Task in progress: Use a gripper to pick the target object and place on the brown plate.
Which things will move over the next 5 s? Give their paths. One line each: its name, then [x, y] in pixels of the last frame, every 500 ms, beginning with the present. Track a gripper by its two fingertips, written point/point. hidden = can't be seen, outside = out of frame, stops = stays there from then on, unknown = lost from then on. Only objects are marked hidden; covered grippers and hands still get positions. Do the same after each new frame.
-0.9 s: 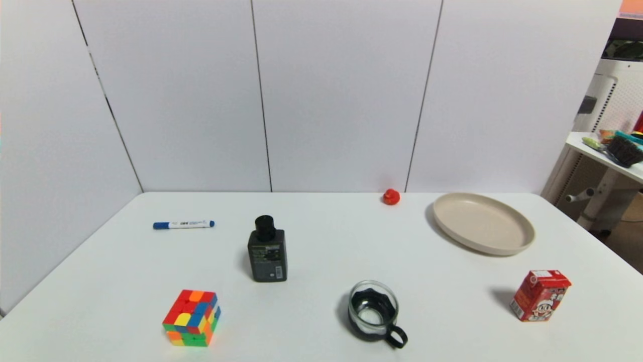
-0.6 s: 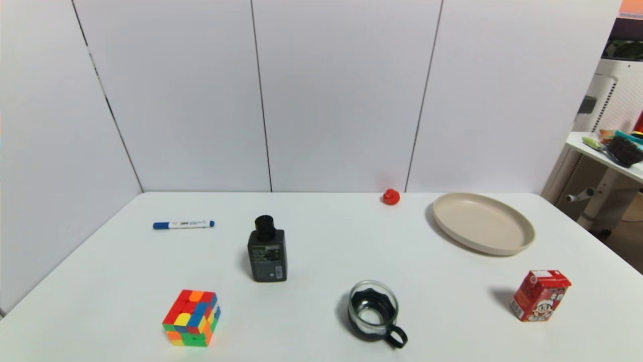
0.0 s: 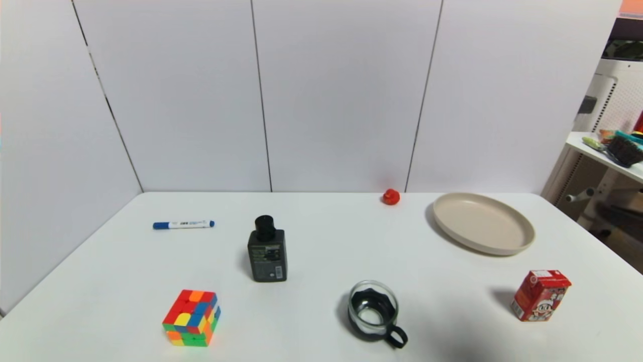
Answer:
black bottle: [267, 251] [267, 251] [267, 251] [267, 251] [267, 251] [266, 250] [268, 240] [281, 221] [329, 190] [429, 162] [474, 176]
robot's right gripper: [605, 204]/outside [367, 190]/[400, 153] [304, 243]/[327, 207] [282, 262]/[303, 227] [260, 262]/[283, 229] [253, 263]/[275, 231] [262, 255]/[272, 240] [265, 246]/[273, 236] [320, 194]/[328, 186] [428, 167]/[437, 164] [473, 184]/[483, 182]

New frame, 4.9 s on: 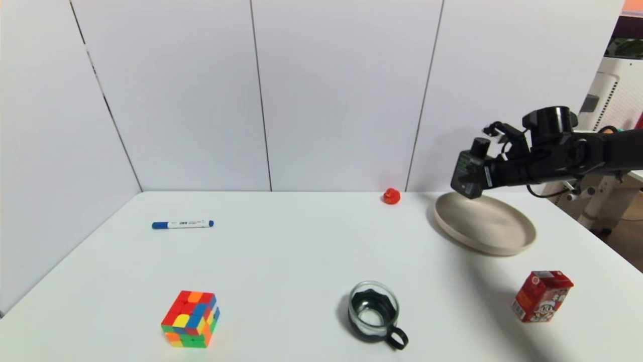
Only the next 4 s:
black bottle: [471, 170] [483, 194] [485, 201] [487, 206] stops
robot's right gripper: [466, 178]/[476, 175] [479, 202]/[490, 200] [483, 208]/[496, 205] [491, 218]/[516, 211] [537, 200]/[576, 193] [627, 274]/outside [628, 359]/outside outside outside

